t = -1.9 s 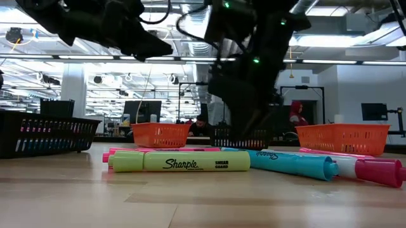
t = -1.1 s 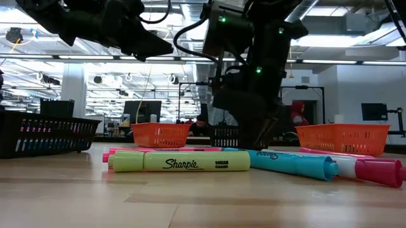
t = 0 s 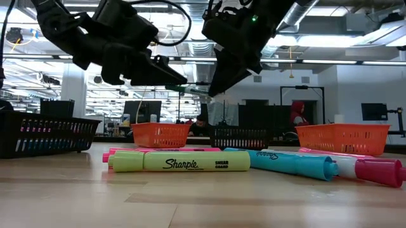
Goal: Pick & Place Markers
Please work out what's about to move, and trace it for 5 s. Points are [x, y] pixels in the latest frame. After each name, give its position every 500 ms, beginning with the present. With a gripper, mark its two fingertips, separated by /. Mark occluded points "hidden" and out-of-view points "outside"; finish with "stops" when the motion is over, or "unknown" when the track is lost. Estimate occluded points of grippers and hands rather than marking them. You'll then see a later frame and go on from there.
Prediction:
green-capped white marker: [197, 92] [170, 132] [167, 144] [167, 146] [167, 146] [167, 146] [168, 140] [169, 125] hidden hidden hidden
orange plastic basket: [160, 135] [160, 135] [160, 135] [168, 135] [178, 135] stops
robot's left gripper: [185, 81]/[178, 82] [185, 82]/[179, 83] [178, 100]/[176, 100] [167, 126]/[166, 126] [165, 130]/[166, 132] [158, 144]/[159, 146] [158, 143]/[158, 143] [165, 101]/[165, 101] [178, 112]/[181, 112] [189, 97]/[192, 95] [159, 88]/[155, 83]
robot's right gripper: [212, 95]/[212, 95] [212, 95]/[212, 95] [215, 96]/[216, 96] [214, 97]/[216, 97] [214, 97]/[216, 98] [214, 97]/[216, 98] [214, 98]/[216, 98] [215, 98]/[217, 98] [214, 98]/[217, 99] [215, 94]/[220, 96] [205, 88]/[210, 93]

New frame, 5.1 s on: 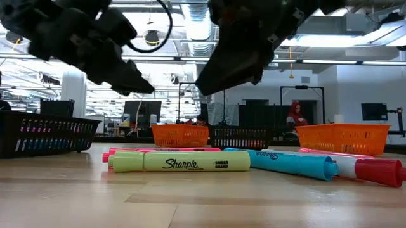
pink highlighter: [162, 155] [162, 155] [183, 155] [196, 156] [200, 157] [200, 155] [201, 154] [203, 153] [205, 151] [207, 150] [209, 149]
pink highlighter: [339, 158] [339, 158] [339, 158] [341, 159] [347, 160] [340, 160] [339, 160] [322, 151] [304, 142] [319, 108] hidden
blue highlighter: [284, 163] [284, 163] [284, 163] [294, 163] [331, 166] [313, 166] [299, 166] [303, 166] [306, 166] [310, 166] [311, 166]
red-capped white marker: [339, 166] [339, 166] [339, 166] [343, 166] [355, 165] [339, 165] [326, 165] [332, 165] [338, 165] [342, 165] [343, 165]
yellow-capped white marker: hidden hidden hidden hidden hidden hidden hidden hidden [367, 161] [358, 160] [357, 160]
robot's right gripper: [199, 87]/[203, 93] [186, 113]/[189, 118] [189, 149]/[191, 150] [215, 149]/[216, 150] [279, 134]/[284, 134] [326, 160]/[335, 158] [311, 152]/[319, 151] [319, 163]/[327, 162] [293, 150]/[295, 149] [308, 93]/[313, 92] [319, 120]/[329, 114]

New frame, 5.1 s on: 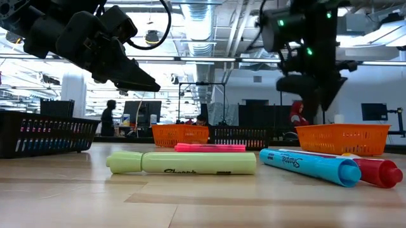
pink highlighter: [210, 149] [212, 148] [213, 148] [226, 131] [242, 110] [317, 103] hidden hidden hidden hidden hidden
robot's left gripper: [158, 88]/[153, 83] [158, 88]/[153, 83] [158, 88]/[153, 83] [158, 88]/[153, 83] [158, 88]/[153, 83] [158, 88]/[153, 83] [159, 88]/[153, 82] [162, 74]/[151, 61] [201, 129]/[191, 121] [197, 129]/[185, 120] [184, 165]/[174, 164]
robot's right gripper: [313, 117]/[324, 111] [231, 105]/[237, 105] [216, 139]/[221, 135] [217, 158]/[221, 157] [240, 115]/[242, 115] [315, 106]/[319, 105] [339, 128]/[347, 126] [306, 123]/[318, 122] [277, 110]/[283, 109] [242, 78]/[247, 78] [219, 40]/[225, 42]

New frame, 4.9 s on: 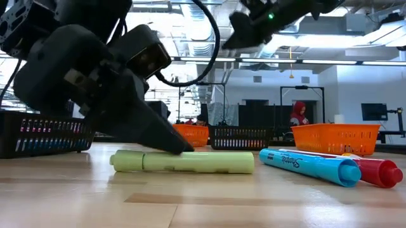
yellow highlighter: [183, 162] [183, 160] [187, 114] [173, 58] [168, 57] [168, 58] [168, 58] [174, 72] [271, 77] [320, 106] hidden
robot's left gripper: [189, 153]/[179, 151] [178, 176]/[171, 179] [190, 120]/[188, 121] [171, 58]/[171, 56] [171, 58]/[171, 56] [170, 60]/[169, 59] stops
robot's right gripper: [222, 49]/[228, 50] [216, 39]/[220, 41] [216, 38]/[215, 45] [204, 52]/[202, 56] [175, 52]/[177, 57] [175, 50]/[176, 53] [176, 52]/[177, 55] [181, 65]/[182, 68] [267, 72]/[270, 72] [320, 99]/[324, 98] [318, 114]/[326, 111]

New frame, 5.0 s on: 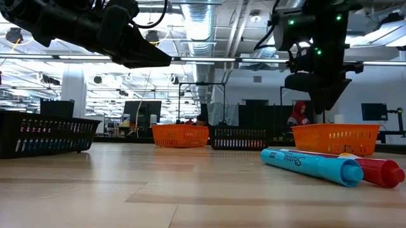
yellow-capped white marker: [354, 160] [354, 160] [354, 160] [353, 160] [351, 159] [307, 130] [259, 104] [238, 111] hidden hidden hidden
robot's left gripper: [169, 63]/[170, 60] [169, 63]/[170, 60] [169, 65]/[169, 62] [167, 69]/[167, 67] [167, 69]/[167, 67] [168, 70]/[168, 68] [168, 71]/[169, 69] [168, 71]/[168, 70] [167, 73]/[168, 71] stops
robot's right gripper: [318, 114]/[326, 111] [276, 89]/[285, 92] [320, 110]/[332, 114] [342, 149]/[357, 150] [347, 173]/[364, 173] [325, 161]/[327, 161] [258, 103]/[259, 102] [234, 117]/[237, 116] [231, 120]/[236, 117] [236, 101]/[246, 105] [302, 121]/[314, 127]

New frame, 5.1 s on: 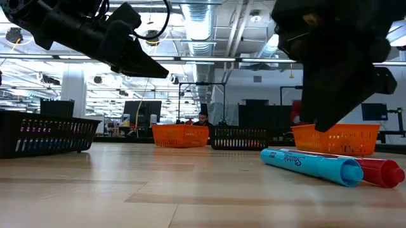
blue highlighter: [312, 166] [312, 166] [295, 167] [294, 167] [318, 165] [333, 164] [347, 163] [359, 163] [359, 163] [356, 163] [341, 163]
red-capped white marker: [344, 165] [344, 165] [336, 159] [284, 137] [223, 112] [211, 83] [199, 53] [189, 29] [185, 30] [176, 40] [155, 80]
robot's left gripper: [166, 75]/[167, 73] [166, 75]/[167, 73] [166, 75]/[167, 73] [166, 75]/[167, 73] [166, 75]/[167, 73] [167, 71]/[166, 66] [177, 22]/[174, 12] [177, 17]/[174, 7] [177, 8]/outside [176, 8]/[174, 3] [157, 61]/[155, 55]
robot's right gripper: [306, 124]/[319, 131] [303, 127]/[315, 135] [311, 178]/[319, 178] [261, 136]/[266, 137] [202, 109]/[207, 111] [191, 24]/[194, 28] [196, 17]/[199, 20] [174, 19]/[177, 23] [170, 16]/[173, 21] [171, 27]/[176, 34] [178, 14]/[186, 26]

